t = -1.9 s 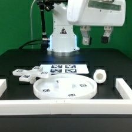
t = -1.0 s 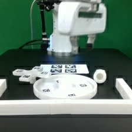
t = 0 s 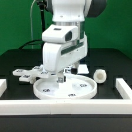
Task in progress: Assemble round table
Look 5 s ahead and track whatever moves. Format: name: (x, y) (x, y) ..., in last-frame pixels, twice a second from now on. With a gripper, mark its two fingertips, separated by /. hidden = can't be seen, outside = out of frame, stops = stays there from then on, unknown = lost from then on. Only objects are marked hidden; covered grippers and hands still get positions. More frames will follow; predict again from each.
white round tabletop: (65, 87) (65, 87) (65, 88) (65, 88) (68, 90) (79, 91) (86, 91) stops
white cylindrical table leg: (100, 76) (100, 76) (100, 76) (100, 76) (100, 76) (101, 75) (102, 74) stops
gripper: (64, 77)/(75, 70) (60, 88)/(70, 80) (61, 89)/(68, 83) (62, 88)/(68, 83) (64, 90)/(70, 85) (76, 92)/(81, 87) (85, 92)/(89, 86) (85, 94)/(90, 85) (86, 78)/(95, 71) (104, 65)/(115, 61) (104, 65)/(115, 61)

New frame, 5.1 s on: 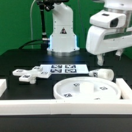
white cylindrical table leg: (102, 74) (102, 74) (102, 74) (102, 74) (102, 74) (103, 74) (104, 74) (102, 67) (97, 57) (96, 57) (97, 57)
gripper: (104, 64)/(116, 61) (101, 63)/(114, 60) (96, 62)/(109, 60) (97, 62)/(110, 60) (99, 72)/(111, 69) (101, 76)/(113, 73) (103, 76)/(111, 74) (103, 72)/(111, 70) (94, 55)/(102, 52) (92, 60)/(101, 57) (92, 57)/(102, 54)

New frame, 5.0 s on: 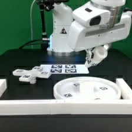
white cylindrical table leg: (97, 57) (94, 53) (89, 54) (82, 58) (88, 63) (94, 65) (91, 67) (89, 68) (89, 69) (90, 70) (89, 72)
gripper: (92, 57)/(102, 54) (88, 52)/(100, 49) (84, 52)/(96, 50) (75, 52)/(88, 52) (82, 59)/(95, 59) (87, 61)/(100, 60) (85, 62)/(98, 61) (83, 63)/(96, 62) (82, 64)/(94, 63) (84, 65)/(97, 64) (82, 67)/(95, 66)

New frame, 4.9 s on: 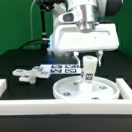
white cylindrical table leg: (89, 72) (89, 72) (86, 74) stops
gripper: (83, 67)/(95, 66) (83, 68)/(96, 67) (79, 68)/(98, 67) (76, 60)/(97, 59) (76, 56)/(98, 54) (79, 61)/(100, 57) (81, 61)/(102, 57) (79, 64)/(100, 60) (77, 67)/(95, 63) (80, 66)/(93, 64) (78, 66)/(92, 64)

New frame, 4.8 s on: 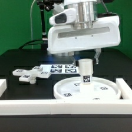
gripper: (79, 66)/(93, 64) (78, 65)/(91, 65) (80, 65)/(90, 65) (84, 64)/(87, 66) (89, 64)/(86, 67) (92, 62)/(92, 67) (88, 63)/(96, 66) (83, 63)/(101, 63) (80, 64)/(102, 62) (78, 66)/(99, 61) (79, 67)/(96, 61)

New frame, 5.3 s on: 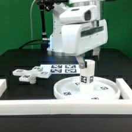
gripper: (85, 67)/(94, 62) (87, 69)/(89, 63) (92, 73)/(84, 67) (89, 72)/(84, 68) (88, 72)/(84, 68) (83, 72)/(88, 68) (81, 72)/(90, 69) (79, 71)/(93, 69) (80, 70)/(94, 70) (82, 70)/(94, 71) (86, 69)/(93, 71)

